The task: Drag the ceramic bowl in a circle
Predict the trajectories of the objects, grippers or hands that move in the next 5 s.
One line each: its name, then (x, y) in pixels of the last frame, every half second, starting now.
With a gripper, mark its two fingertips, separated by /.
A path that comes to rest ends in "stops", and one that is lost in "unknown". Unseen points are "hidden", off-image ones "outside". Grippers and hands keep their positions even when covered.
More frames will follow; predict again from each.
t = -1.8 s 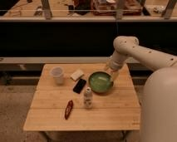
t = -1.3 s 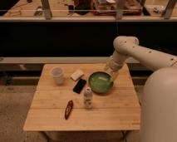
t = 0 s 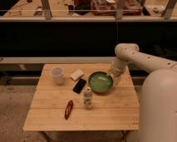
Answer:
robot's right gripper: (113, 85)/(106, 74) (113, 85)/(106, 75) (113, 85)/(106, 75) (113, 85)/(106, 75) (113, 85)/(106, 75) (113, 87)/(106, 76) (112, 88)/(105, 78) (110, 88)/(107, 82) (117, 89)/(116, 86) (124, 91)/(119, 83) (117, 87)/(106, 74)

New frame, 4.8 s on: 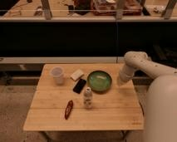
green ceramic bowl: (100, 81) (100, 81) (100, 81) (100, 81) (100, 81) (100, 81) (103, 82) (108, 85) (112, 90) stops
robot's right gripper: (122, 90)/(112, 77) (110, 84)/(99, 72) (112, 83)/(100, 72) (115, 87)/(103, 76) (115, 90)/(103, 79) (115, 91)/(106, 83) (114, 88)/(111, 87) (122, 90)/(121, 89) (122, 97)/(121, 96) (113, 93)/(112, 92) (114, 85)/(113, 84)

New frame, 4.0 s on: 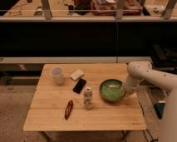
green ceramic bowl: (112, 90) (112, 90) (111, 90) (110, 91) (110, 91) (109, 91) (109, 91) (108, 91) (107, 91) stops
robot's right gripper: (122, 97)/(121, 96) (113, 93)/(112, 92) (114, 85)/(113, 84) (118, 88)/(117, 87) (119, 97)/(118, 96) (116, 96)/(115, 95) (118, 89)/(117, 88) (120, 94)/(119, 93) (117, 98)/(116, 97) (116, 91)/(115, 90) (113, 89)/(112, 89)

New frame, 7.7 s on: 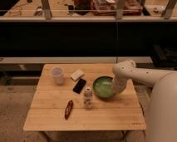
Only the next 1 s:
green ceramic bowl: (105, 87) (101, 87) (87, 86)
black phone: (80, 86) (80, 86) (74, 85)
robot's right gripper: (114, 94)/(113, 93) (110, 94)/(109, 93) (97, 90)/(97, 90)

